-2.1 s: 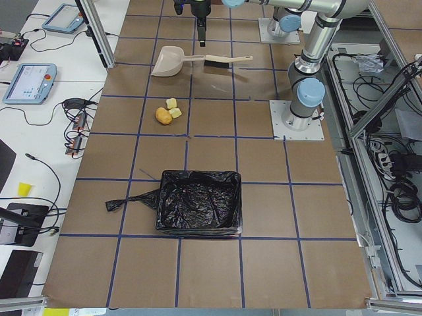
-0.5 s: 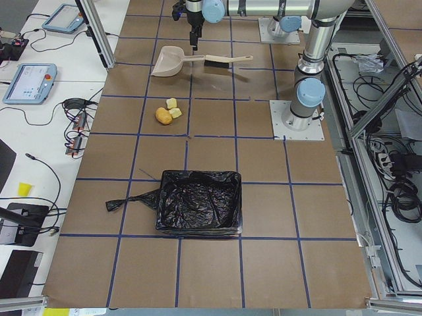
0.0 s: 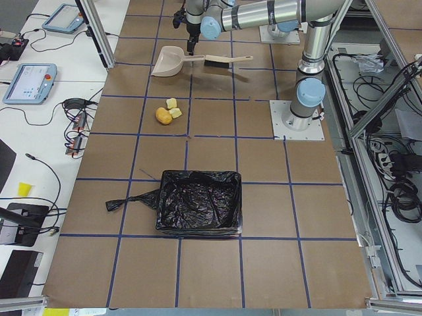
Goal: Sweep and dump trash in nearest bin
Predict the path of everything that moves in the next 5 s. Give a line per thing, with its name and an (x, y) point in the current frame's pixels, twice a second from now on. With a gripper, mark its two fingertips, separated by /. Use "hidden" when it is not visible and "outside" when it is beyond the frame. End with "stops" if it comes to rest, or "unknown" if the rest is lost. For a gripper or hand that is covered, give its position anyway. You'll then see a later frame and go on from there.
beige dustpan: (171, 61) (171, 61) (171, 61) (172, 61) (172, 60) (167, 61) (162, 62) (158, 66) (158, 79) (161, 103) (164, 124)
robot's left gripper: (191, 56)/(196, 44) (190, 58)/(195, 46) (193, 62)/(197, 51) (195, 64)/(198, 53) (196, 62)/(197, 57) (193, 57)/(194, 53) (186, 59)/(188, 54) (182, 75)/(186, 72) (180, 103)/(185, 100) (182, 124)/(188, 121) (180, 141)/(187, 138)
robot's right gripper: (212, 2)/outside outside outside outside outside outside outside (220, 11)/(219, 5) (227, 27)/(227, 19) (234, 40)/(235, 32) (233, 56)/(235, 47)

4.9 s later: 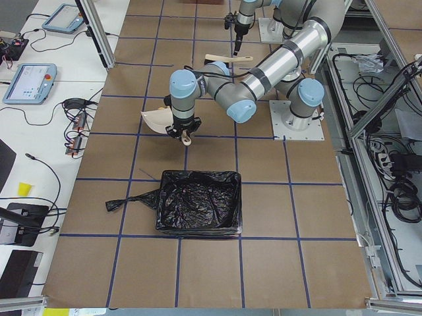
beige dustpan: (164, 123) (165, 131) (166, 131) (167, 126) (168, 132) (170, 142) (171, 141) (171, 138) (171, 136) stops
hand brush with black bristles: (224, 61) (224, 61) (224, 61) (224, 61) (224, 61) (224, 61) (224, 61) (224, 60) (220, 58) (211, 53) (201, 47)
robot's left gripper: (181, 138)/(188, 136) (172, 152)/(179, 150) (173, 153)/(180, 151) (173, 145)/(180, 143) (176, 146)/(183, 145) (174, 161)/(181, 160) (174, 163)/(181, 162) (172, 157)/(179, 156) (171, 155)/(178, 154) stops
robot's right gripper: (234, 54)/(236, 45) (231, 61)/(233, 51) (233, 63)/(235, 54) (234, 64)/(237, 55) (235, 64)/(238, 55) (236, 65)/(240, 56) (237, 66)/(241, 56) (239, 66)/(241, 61) (238, 64)/(239, 62) (232, 60)/(232, 57) (218, 52)/(218, 50)

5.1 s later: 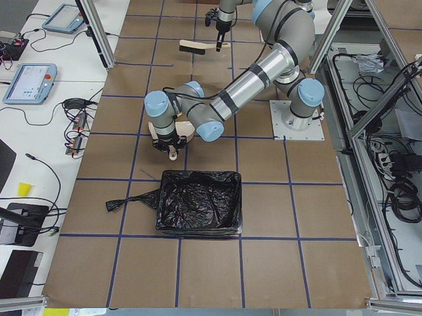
hand brush with black bristles: (200, 47) (196, 45) (192, 44) (189, 49) (186, 57) (184, 78) (183, 81) (182, 83) (182, 84) (183, 86) (183, 89)
robot's right gripper: (215, 52)/(216, 49) (210, 49)/(211, 46) (209, 50)/(210, 47) (207, 52)/(208, 49) (201, 69)/(201, 66) (204, 81)/(204, 78) (205, 80)/(205, 77) (200, 84)/(200, 80) (200, 85)/(200, 82) (200, 87)/(200, 83) (201, 89)/(201, 86)

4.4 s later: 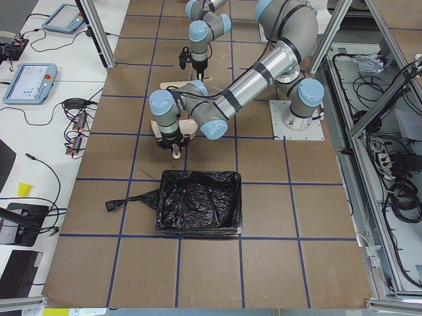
hand brush with black bristles: (183, 86) (183, 88) (183, 90) (184, 95) (186, 102) (184, 100) (182, 97) (182, 98) (183, 99) (182, 101) (185, 106)
robot's right gripper: (200, 86)/(200, 82) (201, 88)/(201, 85) (201, 92)/(202, 88) (202, 99)/(202, 95) (201, 105)/(202, 102) (204, 106)/(205, 103) (192, 92)/(193, 89) (188, 87)/(188, 84) (197, 95)/(197, 91) (198, 104)/(199, 101) (199, 108)/(200, 105)

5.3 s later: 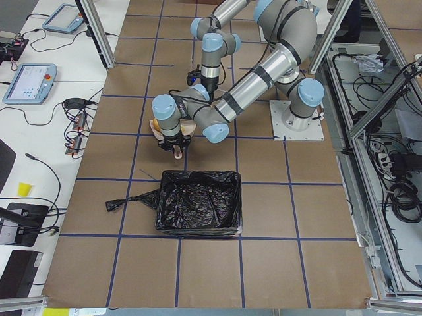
beige dustpan: (173, 130) (173, 130) (173, 130) (172, 130) (171, 128) (169, 125) (166, 125) (162, 126) (160, 128) (178, 160) (194, 189)
hand brush with black bristles: (191, 111) (186, 96) (184, 85) (183, 74) (187, 65) (197, 59) (204, 57) (210, 57) (217, 57) (220, 59) (223, 61)
orange-brown potato: (161, 124) (161, 124) (161, 124) (161, 123) (160, 122) (157, 120) (158, 126) (159, 133) (161, 142) (181, 173) (199, 200)
yellow bread chunk: hidden hidden hidden hidden hidden (170, 106) (169, 109) (167, 112) (166, 117) (187, 147) (206, 173)
yellow bread chunk: hidden hidden hidden hidden hidden (171, 117) (171, 120) (171, 125) (172, 130) (192, 160) (209, 188)
robot's left gripper: (175, 152)/(182, 151) (175, 153)/(182, 151) (176, 152)/(182, 151) (178, 152)/(184, 151) (178, 153)/(185, 151) (179, 150)/(185, 148) (178, 149)/(185, 146) (182, 156)/(188, 152) (190, 170)/(196, 164) (216, 197)/(221, 190) (236, 218)/(241, 210)
robot's right gripper: (205, 113)/(206, 111) (204, 104)/(206, 102) (196, 87)/(197, 84) (195, 80)/(196, 77) (207, 67)/(207, 63) (219, 59)/(219, 56) (227, 57)/(228, 54) (231, 56)/(231, 53) (236, 60)/(237, 57) (239, 62)/(239, 59) (240, 61)/(240, 58)

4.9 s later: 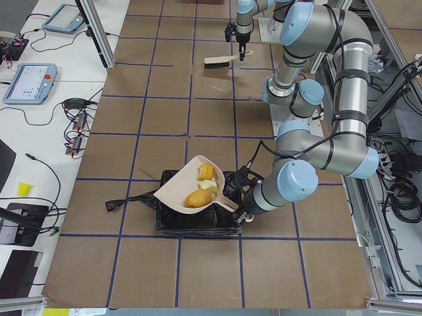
beige dustpan: (193, 187) (198, 198) (203, 208) (210, 213) (217, 213) (215, 215) (211, 212) (192, 187) (167, 156) (141, 124) (139, 107)
orange-brown potato: (198, 199) (203, 207) (207, 214) (201, 210) (186, 196) (180, 216) (183, 223) stops
yellow bread chunk: (206, 172) (210, 182) (214, 192) (218, 195) (221, 192) (209, 197) (204, 191) stops
yellow bread chunk: (208, 186) (213, 195) (219, 204) (224, 207) (229, 203) (220, 199) hidden hidden hidden (206, 211) (206, 211)
robot's left gripper: (233, 215)/(238, 207) (246, 230)/(250, 222) (248, 229)/(252, 221) (252, 224)/(257, 217) (256, 221)/(261, 213) (254, 222)/(259, 215) (245, 211)/(251, 205) (228, 195)/(234, 189) (197, 165)/(204, 161) (169, 140)/(176, 137) (156, 121)/(163, 118)
robot's right gripper: (240, 62)/(240, 59) (240, 61)/(240, 58) (239, 62)/(239, 59) (239, 63)/(240, 60) (238, 63)/(238, 60) (238, 63)/(238, 61) (239, 64)/(239, 61) (240, 65)/(240, 62) (240, 65)/(240, 61) (236, 63)/(236, 55) (217, 49)/(217, 40)

